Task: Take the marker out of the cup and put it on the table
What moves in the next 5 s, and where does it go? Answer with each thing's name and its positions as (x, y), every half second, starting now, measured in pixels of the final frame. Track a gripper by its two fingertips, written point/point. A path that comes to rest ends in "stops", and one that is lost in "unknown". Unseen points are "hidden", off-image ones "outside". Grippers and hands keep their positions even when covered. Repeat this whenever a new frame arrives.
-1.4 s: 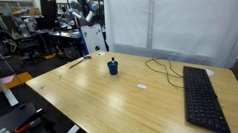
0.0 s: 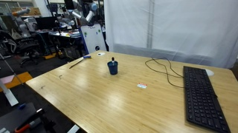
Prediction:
gripper: (89, 2)/(72, 9) (97, 8)/(78, 12) (96, 13)/(78, 17) (104, 35)/(87, 35) (110, 37)/(95, 37) (113, 41)/(98, 41) (113, 41)/(99, 41) (116, 54)/(104, 53) (116, 57)/(105, 57) (119, 60)/(107, 59) (118, 61)/(108, 60)

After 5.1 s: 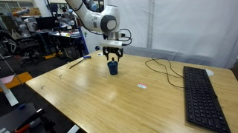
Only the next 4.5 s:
black and white marker: (113, 66) (114, 66) (115, 65) (115, 57) (118, 52) (123, 60) (123, 72) (121, 75) (122, 76) (122, 77)
gripper: (118, 61)/(108, 60) (117, 62)/(112, 61) (116, 61)/(114, 61) (118, 54)/(116, 54) (120, 46)/(118, 46) (128, 57)/(126, 57) (127, 69)/(125, 68) (126, 71)/(123, 70) (128, 71)/(121, 68) (130, 68)/(119, 64)

